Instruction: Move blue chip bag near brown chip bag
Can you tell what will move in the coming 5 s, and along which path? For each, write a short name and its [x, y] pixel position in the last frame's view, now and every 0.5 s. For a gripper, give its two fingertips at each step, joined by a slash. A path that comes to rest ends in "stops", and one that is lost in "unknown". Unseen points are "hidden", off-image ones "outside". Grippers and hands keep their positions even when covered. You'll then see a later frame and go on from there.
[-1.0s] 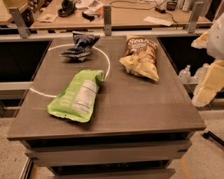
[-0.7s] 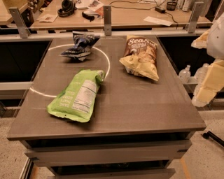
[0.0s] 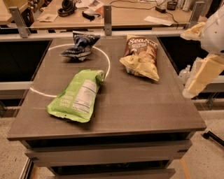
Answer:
robot gripper: [181, 36]/[186, 96] [163, 26]/[167, 88] [144, 16]/[148, 80] [134, 11]/[137, 73] [129, 9]/[134, 71] [118, 12]/[123, 70] [108, 12]/[114, 67] [99, 13]/[107, 63] [91, 17]/[101, 62] [84, 19]/[95, 63] [80, 22]/[91, 64]

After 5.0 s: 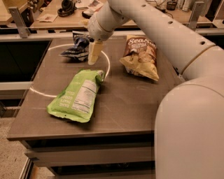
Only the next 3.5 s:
blue chip bag: [81, 47] [81, 47] [81, 47] [81, 47] [81, 48] [84, 49] [92, 47] [96, 44]
robot gripper: [80, 22]/[91, 64] [75, 25]/[88, 65] [75, 27]/[89, 65] [78, 33]/[88, 61] [81, 40]/[88, 58] [86, 43]/[89, 54] [94, 39]/[96, 49] [99, 35]/[101, 45]

